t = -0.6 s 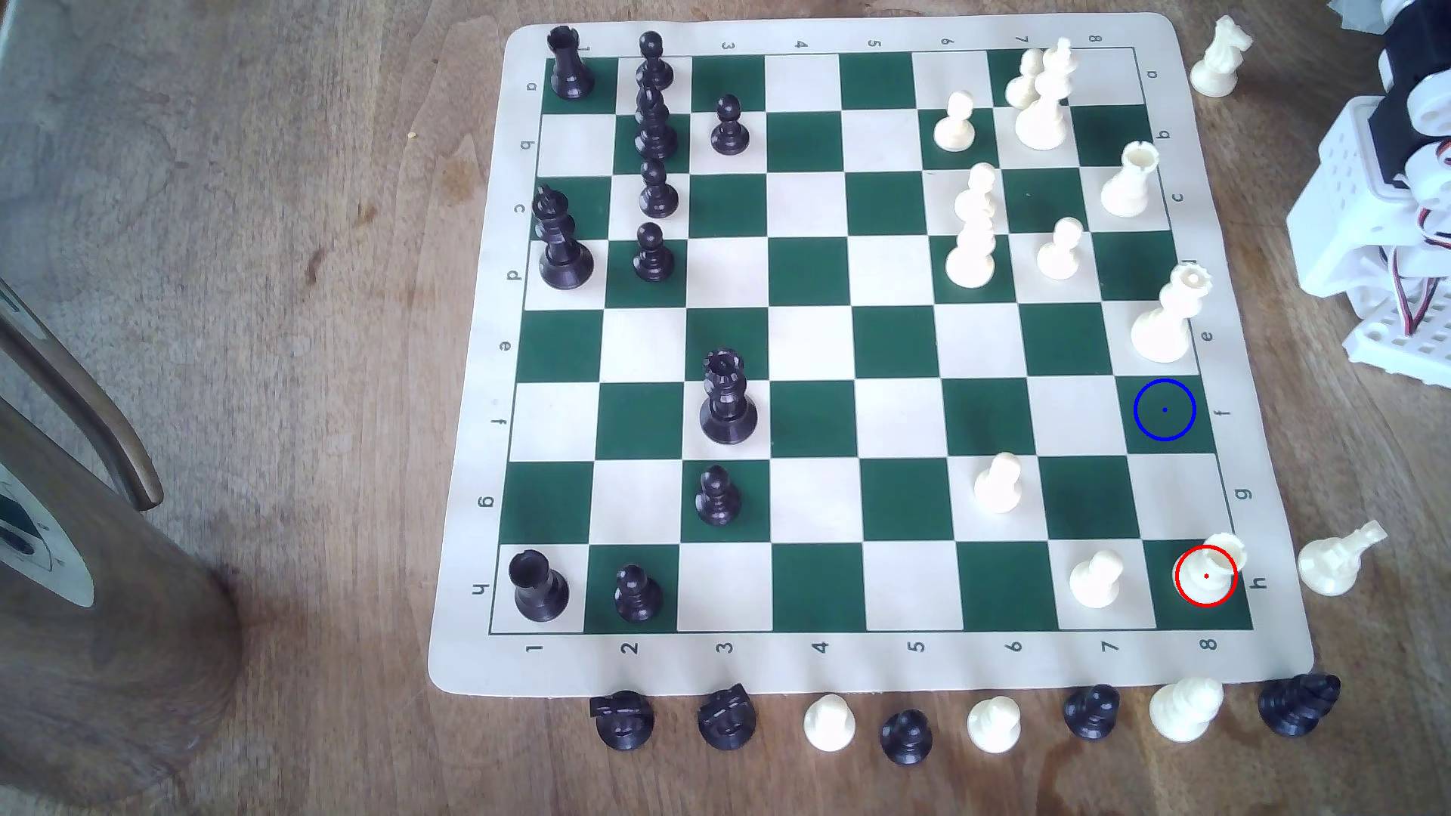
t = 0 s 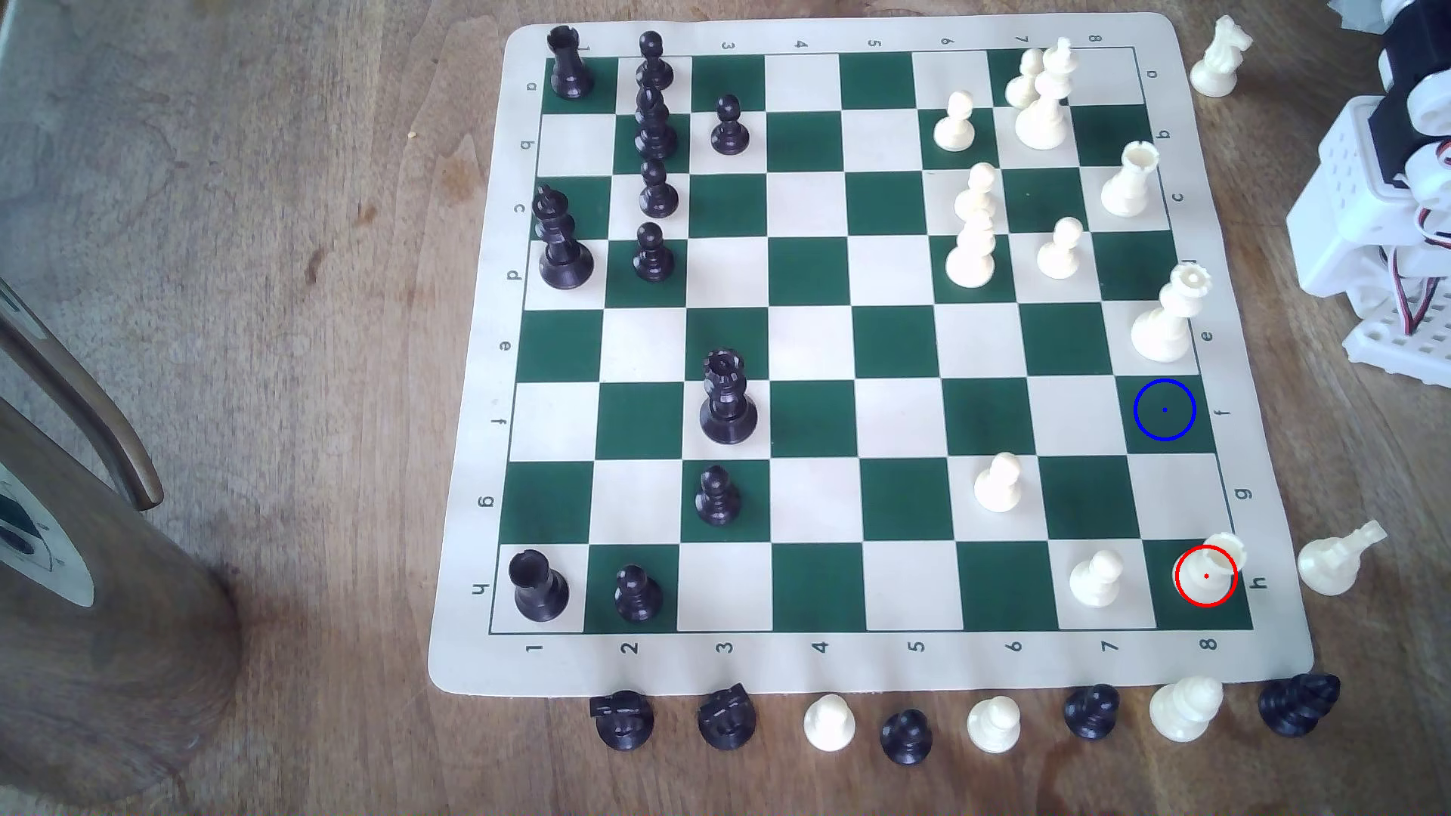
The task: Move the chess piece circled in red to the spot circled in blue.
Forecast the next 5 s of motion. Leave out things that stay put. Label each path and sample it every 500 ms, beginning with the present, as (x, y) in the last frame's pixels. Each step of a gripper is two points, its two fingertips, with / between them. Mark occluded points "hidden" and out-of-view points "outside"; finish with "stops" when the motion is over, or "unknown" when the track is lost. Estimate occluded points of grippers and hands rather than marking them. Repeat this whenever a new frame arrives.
white rook: (1208, 569) (1208, 569) (1208, 569) (1208, 569) (1208, 569) (1208, 569) (1208, 569) (1207, 567) (1198, 508) (1187, 436) (1176, 389)
gripper: outside outside (1143, 285)/(1129, 267) (1319, 428)/(1266, 390) (1269, 537)/(1210, 492) (1254, 567)/(1200, 525) (1229, 562)/(1184, 524) (1223, 570)/(1189, 541) (1234, 579)/(1215, 563) (1204, 465)/(1187, 447) (1191, 386)/(1178, 369)

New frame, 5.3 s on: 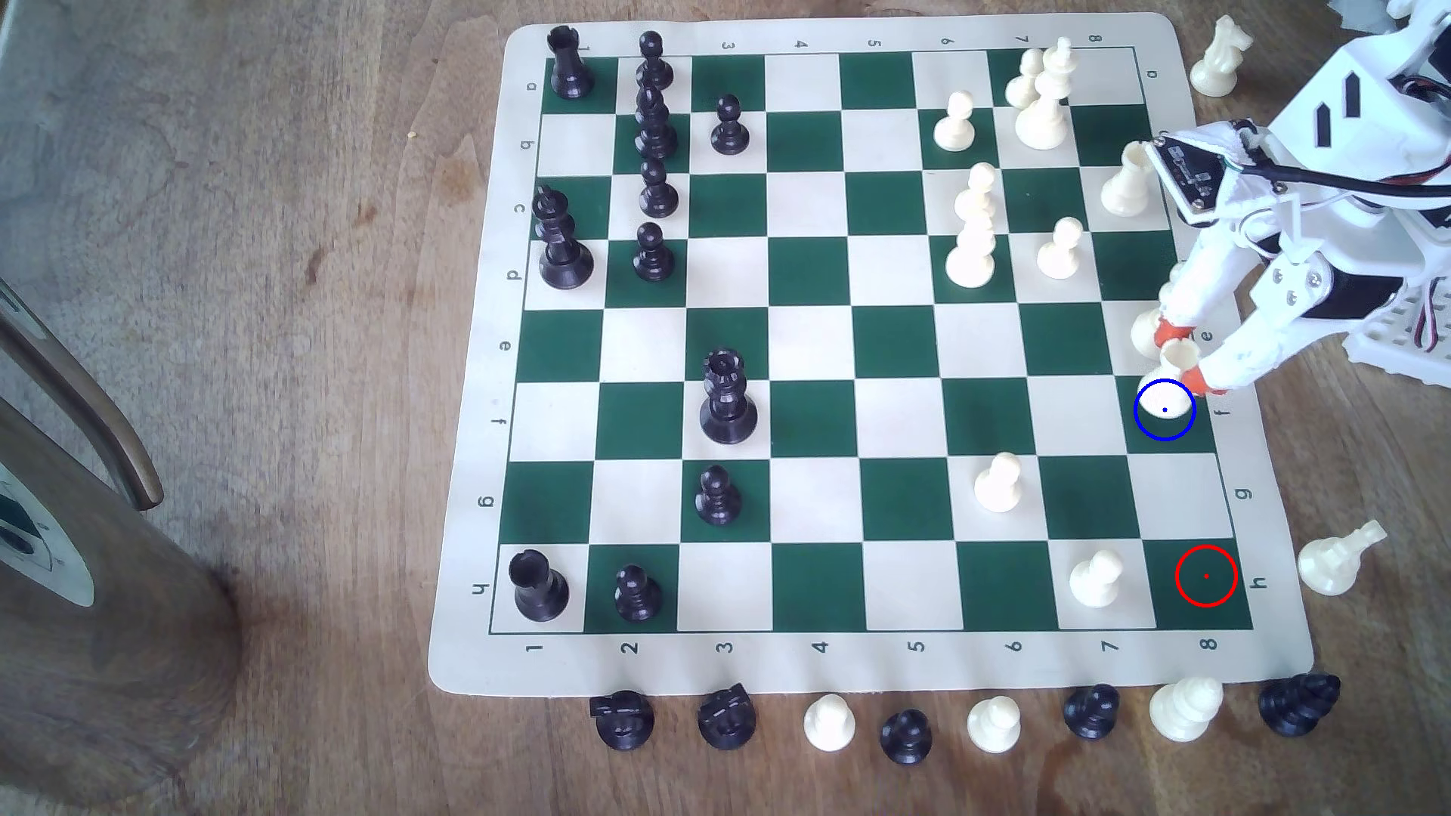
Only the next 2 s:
gripper: (1186, 389)/(1174, 372) (1176, 408)/(1164, 392) (1197, 411)/(1185, 395) (1196, 413)/(1166, 374) (1183, 390)/(1132, 322)

